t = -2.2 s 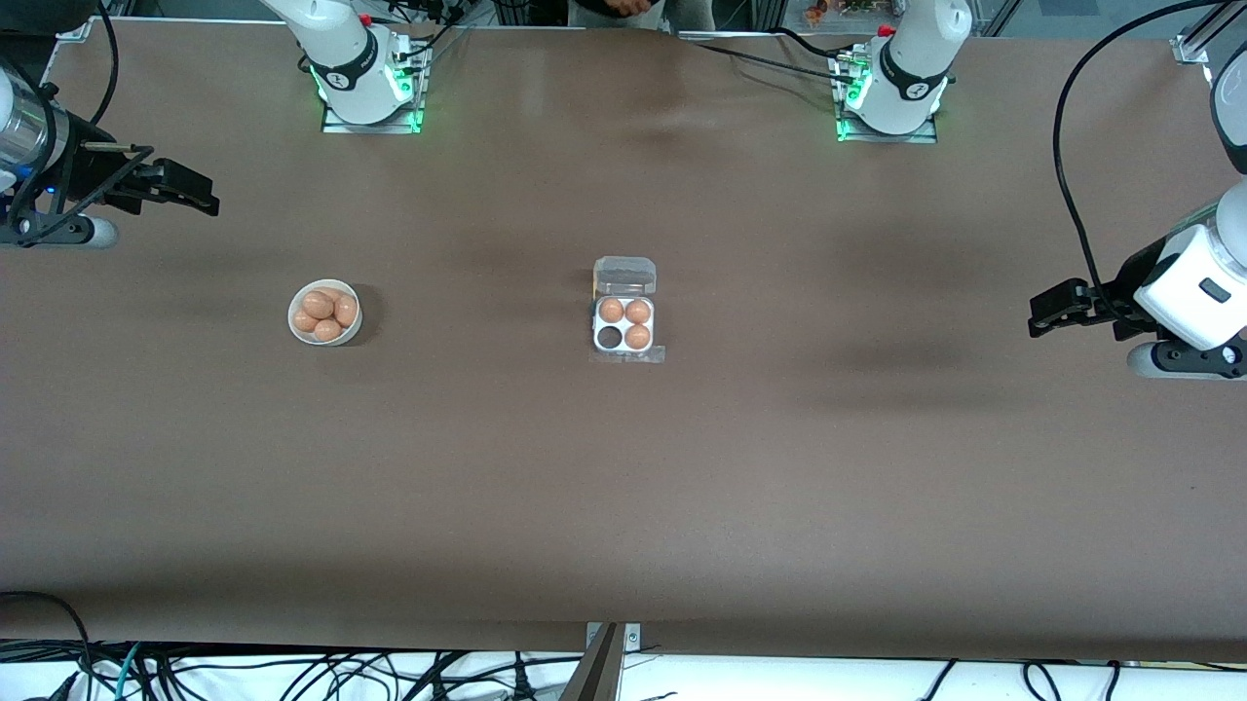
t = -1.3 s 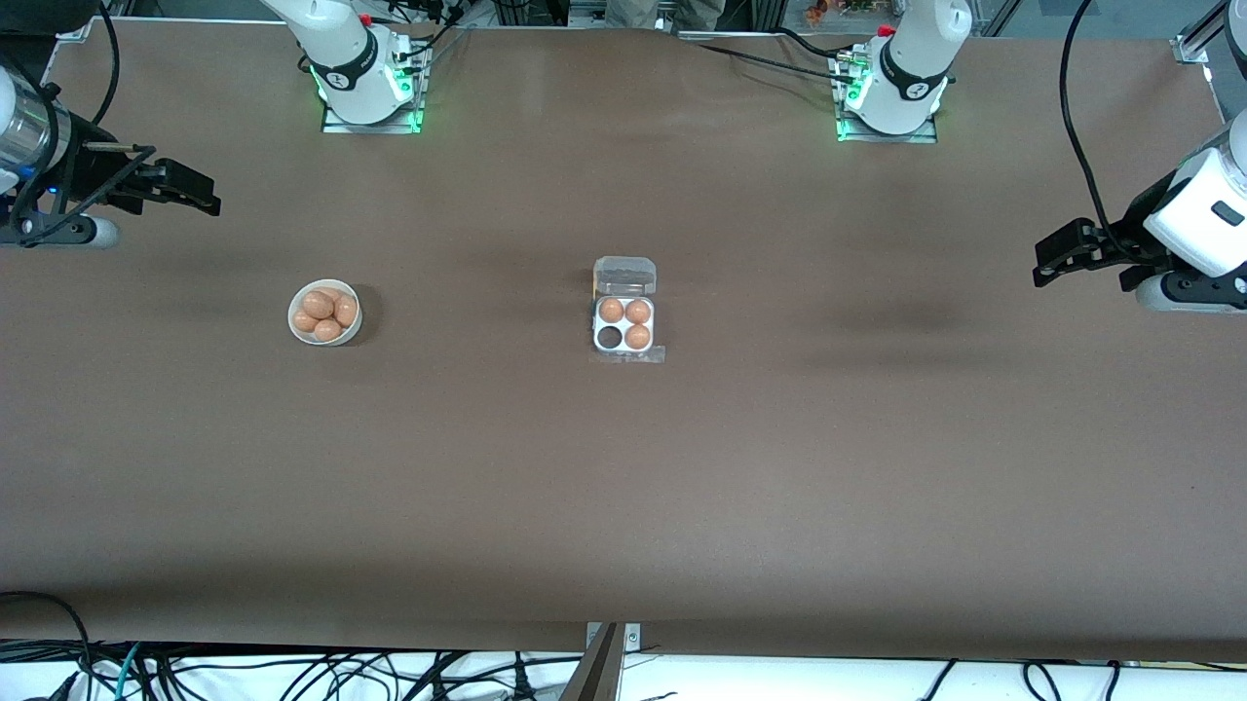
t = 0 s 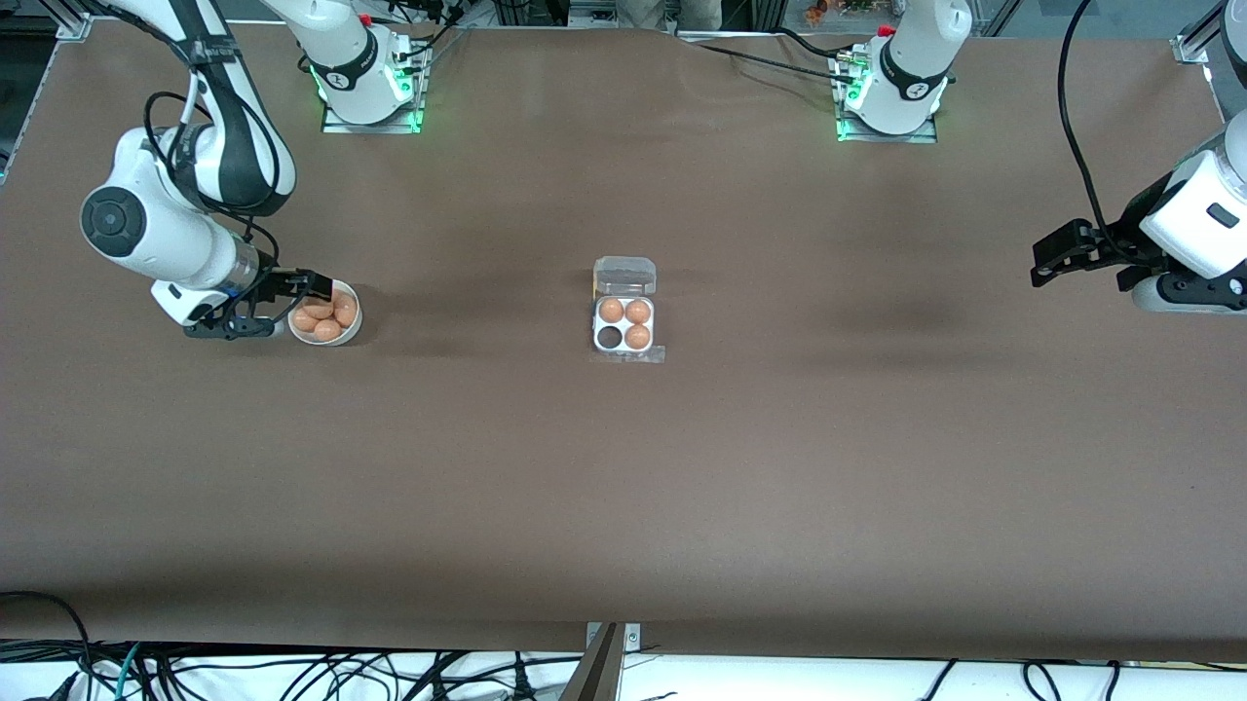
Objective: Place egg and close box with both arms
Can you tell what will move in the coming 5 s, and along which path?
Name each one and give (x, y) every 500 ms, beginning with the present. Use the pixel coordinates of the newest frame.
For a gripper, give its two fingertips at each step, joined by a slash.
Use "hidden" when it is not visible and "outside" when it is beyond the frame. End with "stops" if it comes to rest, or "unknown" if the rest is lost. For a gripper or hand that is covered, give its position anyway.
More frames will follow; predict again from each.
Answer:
brown egg: (318, 306) (318, 306) (318, 306) (318, 306) (305, 300) (254, 276) (202, 252) (343, 270) (517, 338) (583, 346) (606, 341)
robot's right gripper: (273, 297)/(325, 296) (289, 302)/(339, 300) (291, 302)/(338, 299) (295, 304)/(335, 301) (304, 304)/(329, 302) (274, 296)/(301, 294) (188, 248)/(222, 247) (326, 260)/(361, 262) (506, 333)/(537, 336) (577, 343)/(604, 346) (601, 328)/(627, 332)

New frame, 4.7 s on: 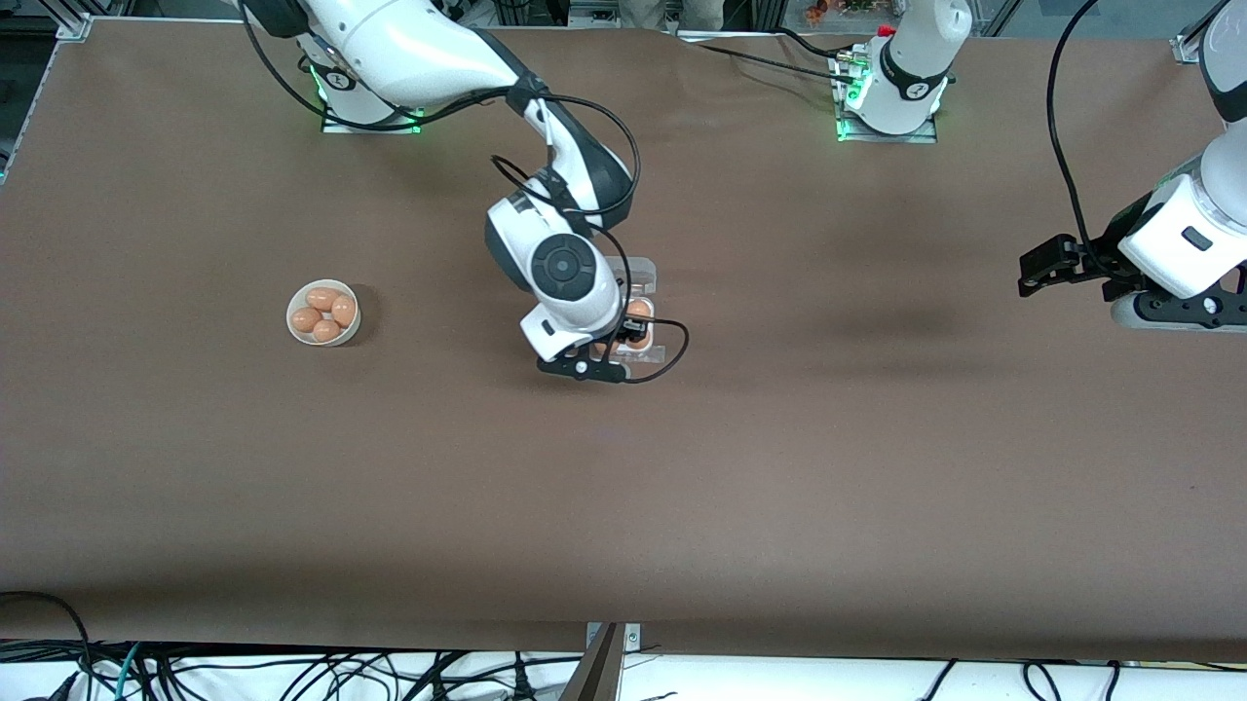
robot's left gripper: (1025, 288)/(1103, 292) (1025, 288)/(1103, 292) (1020, 288)/(1098, 291) (947, 278)/(1013, 281) (786, 218)/(797, 217) (659, 204)/(660, 204) (622, 217)/(622, 217) (626, 251)/(627, 251) (635, 288)/(638, 287) (690, 366)/(723, 358) (853, 416)/(924, 404)
robot's right gripper: (593, 334)/(620, 338) (602, 328)/(628, 333) (593, 327)/(635, 334) (561, 326)/(614, 336) (433, 307)/(496, 313) (279, 263)/(345, 269) (186, 258)/(253, 265) (180, 260)/(245, 266) (137, 233)/(204, 240) (125, 223)/(195, 230) (126, 222)/(196, 229)

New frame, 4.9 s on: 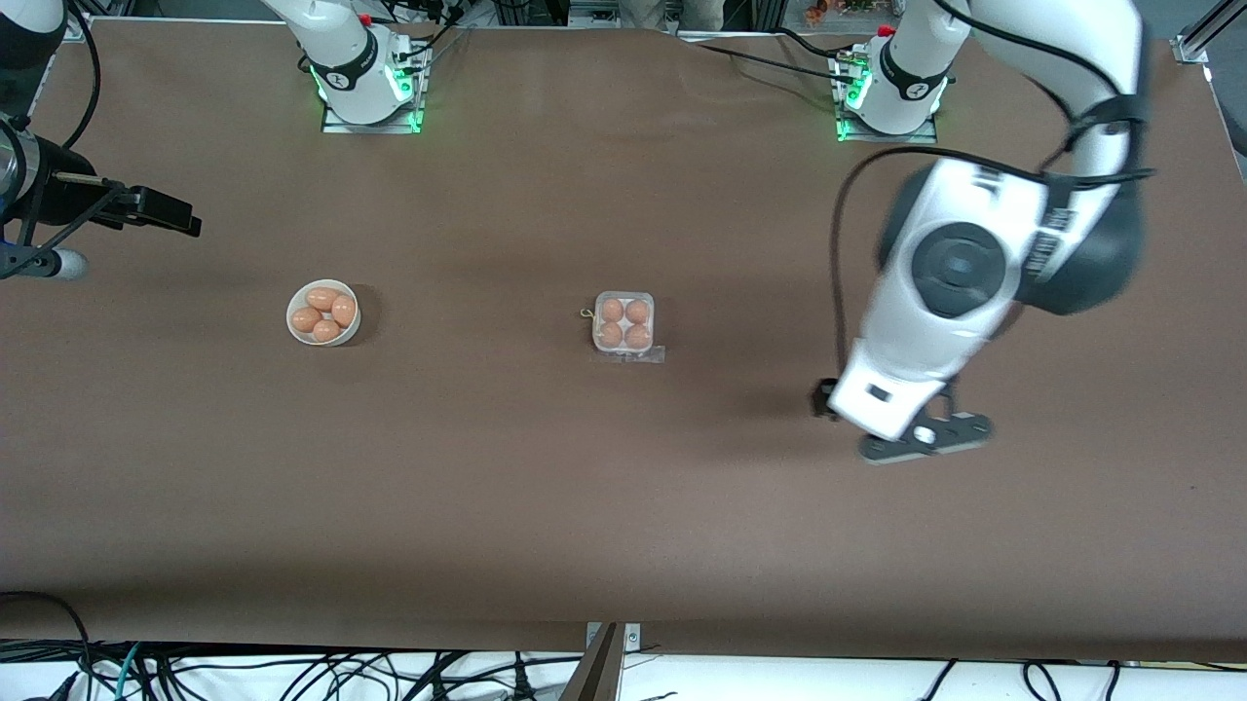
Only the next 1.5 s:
robot's left gripper: (831, 412)/(901, 398) (955, 414)/(1033, 417) (1057, 352)/(1142, 354) (1031, 263)/(1112, 267)

